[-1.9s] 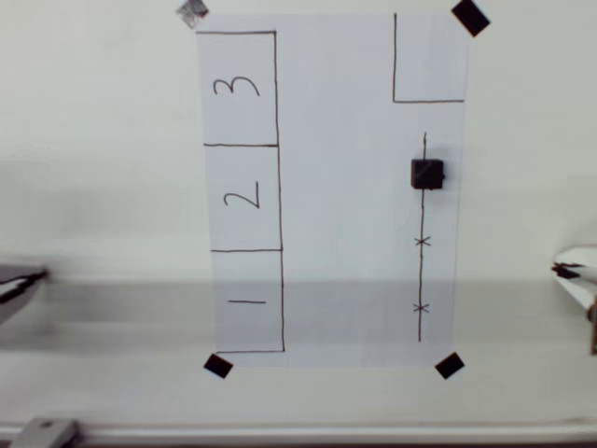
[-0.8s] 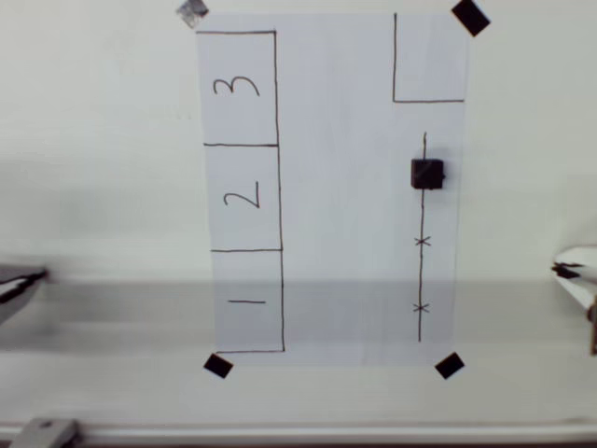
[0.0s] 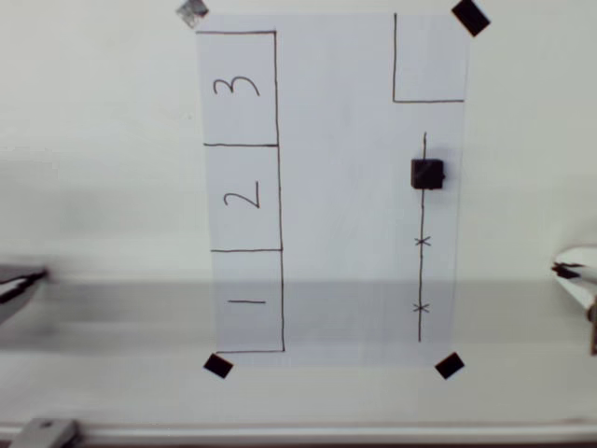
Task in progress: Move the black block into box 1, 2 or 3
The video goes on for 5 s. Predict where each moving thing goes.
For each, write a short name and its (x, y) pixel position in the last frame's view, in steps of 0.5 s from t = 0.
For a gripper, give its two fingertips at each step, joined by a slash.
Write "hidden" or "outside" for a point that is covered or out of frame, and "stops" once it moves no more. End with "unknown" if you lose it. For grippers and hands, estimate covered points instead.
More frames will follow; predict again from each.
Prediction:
gripper: (556, 261)/(556, 261) (556, 261)/(556, 261) (555, 262)/(555, 262) (560, 261)/(560, 261) (554, 273)/(553, 280) (500, 243)/(500, 259) (456, 199)/(457, 227) (440, 178)/(443, 222) (429, 197)/(435, 254) (436, 207)/(442, 260) (428, 197)/(435, 250)

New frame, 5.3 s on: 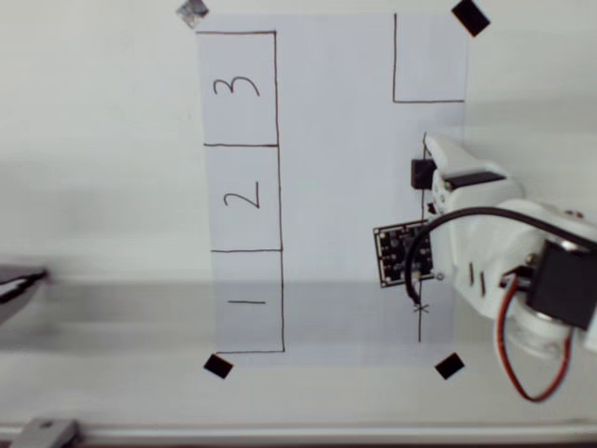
black block: (427, 174) (427, 174) (427, 174) (427, 174) (427, 180) (423, 191) (399, 200) (341, 181) (287, 136) (258, 105) (242, 88)
gripper: (429, 194)/(434, 247) (422, 187)/(428, 240) (417, 186)/(422, 239) (421, 187)/(426, 239) (421, 187)/(428, 239) (424, 187)/(426, 204) (396, 199)/(396, 217) (335, 189)/(332, 208) (281, 139)/(276, 159) (247, 94)/(241, 114) (230, 71)/(223, 91)

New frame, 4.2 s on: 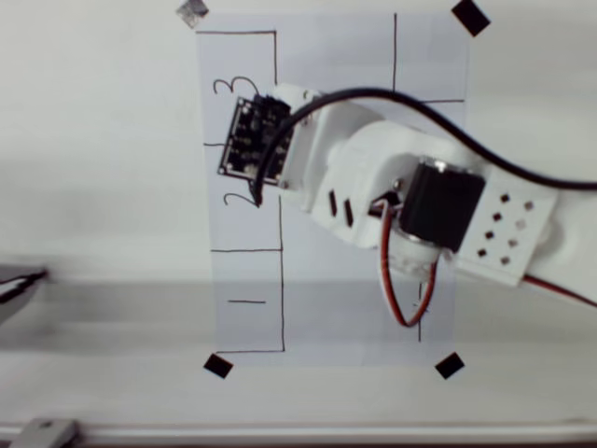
black block: (268, 115) (252, 98) (235, 81) (227, 71) (230, 72) (223, 65) stops
gripper: (268, 118)/(261, 138) (240, 82)/(234, 101) (230, 71)/(223, 91) (235, 77)/(229, 96) (234, 77)/(225, 102) (234, 77)/(218, 122) (233, 80)/(217, 126) (236, 98)/(218, 146) (257, 152)/(239, 208) (339, 222)/(325, 280) (426, 267)/(417, 323)

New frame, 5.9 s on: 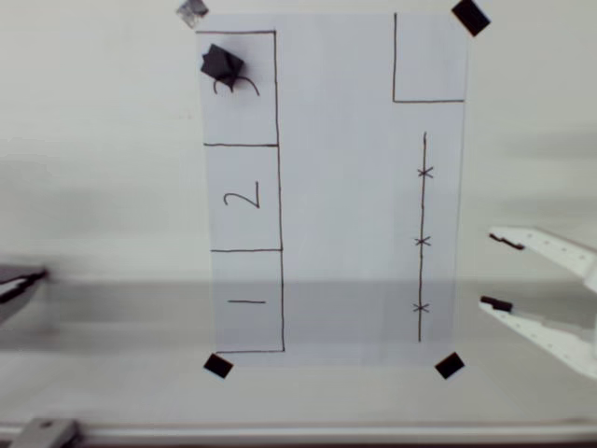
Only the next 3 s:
gripper: (480, 284)/(475, 339) (476, 277)/(471, 331) (488, 267)/(485, 316) (542, 252)/(541, 293) (554, 251)/(552, 273) (557, 252)/(557, 252) (557, 252)/(557, 252)

